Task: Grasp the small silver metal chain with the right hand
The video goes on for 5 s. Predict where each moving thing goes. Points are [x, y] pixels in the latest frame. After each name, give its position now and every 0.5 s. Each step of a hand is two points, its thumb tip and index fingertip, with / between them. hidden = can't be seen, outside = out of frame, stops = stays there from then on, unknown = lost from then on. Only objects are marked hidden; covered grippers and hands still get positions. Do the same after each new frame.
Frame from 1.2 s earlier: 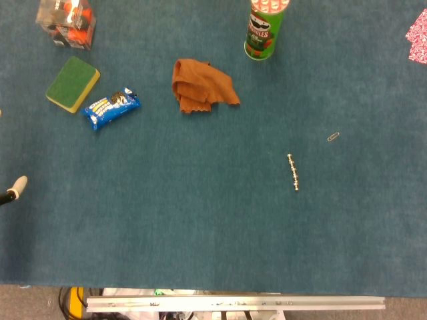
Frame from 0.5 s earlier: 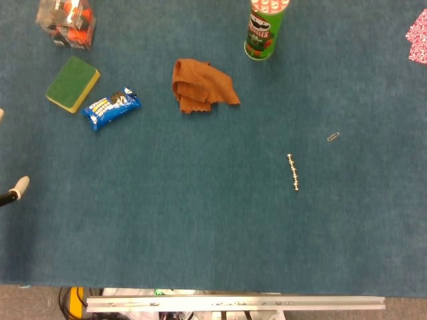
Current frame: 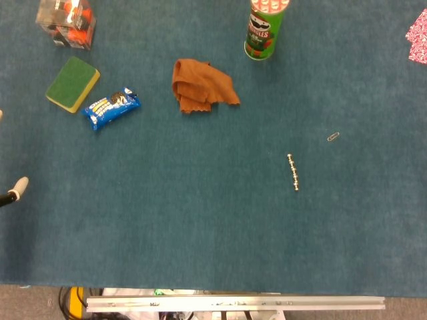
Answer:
left hand: [26, 179]/[1, 113] [24, 180]/[0, 115] [23, 181]/[0, 116] [18, 185]/[0, 120] [17, 186]/[0, 121] [17, 187]/[0, 121] [16, 188]/[0, 122] [15, 188]/[0, 123] stops
right hand: outside [404, 171]/[388, 111] [365, 181]/[337, 147] [324, 191]/[290, 168] [313, 189]/[285, 171] [308, 189]/[284, 175] [303, 189]/[285, 178] [298, 187]/[288, 179] [294, 185]/[288, 181] [292, 183]/[287, 180] [291, 181]/[287, 178]

